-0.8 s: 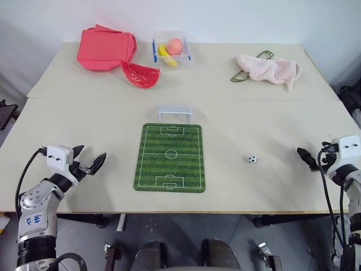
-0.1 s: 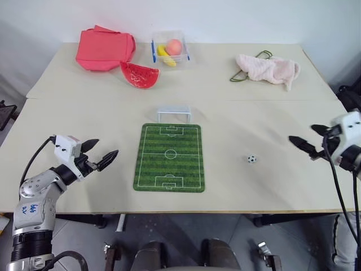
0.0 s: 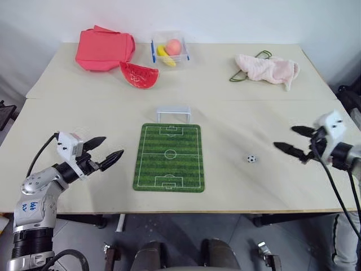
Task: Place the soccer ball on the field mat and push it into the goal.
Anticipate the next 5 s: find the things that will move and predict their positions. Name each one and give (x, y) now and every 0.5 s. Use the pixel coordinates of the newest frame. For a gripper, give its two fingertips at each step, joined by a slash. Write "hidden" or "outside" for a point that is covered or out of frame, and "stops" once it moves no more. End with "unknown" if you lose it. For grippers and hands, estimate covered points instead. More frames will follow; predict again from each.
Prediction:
small soccer ball: (251, 159) (251, 158) (252, 158) (207, 170) (175, 178) (166, 177) (164, 175) (163, 164) (162, 154) (161, 133) (165, 110)
left gripper: (107, 137)/(124, 150) (127, 146)/(133, 172) (127, 150)/(134, 176) (124, 154)/(130, 181) (122, 157)/(128, 184) (120, 156)/(128, 183) (121, 154)/(128, 180) (120, 154)/(127, 180) (119, 154)/(126, 180) (116, 147)/(125, 171) (105, 135)/(119, 155)
right gripper: (291, 128)/(274, 143) (253, 146)/(248, 167) (245, 153)/(244, 164) (200, 166)/(201, 177) (168, 173)/(170, 184) (160, 173)/(162, 184) (159, 169)/(162, 185) (162, 156)/(164, 167) (165, 143)/(166, 149) (175, 113)/(175, 116) (213, 131)/(212, 137)

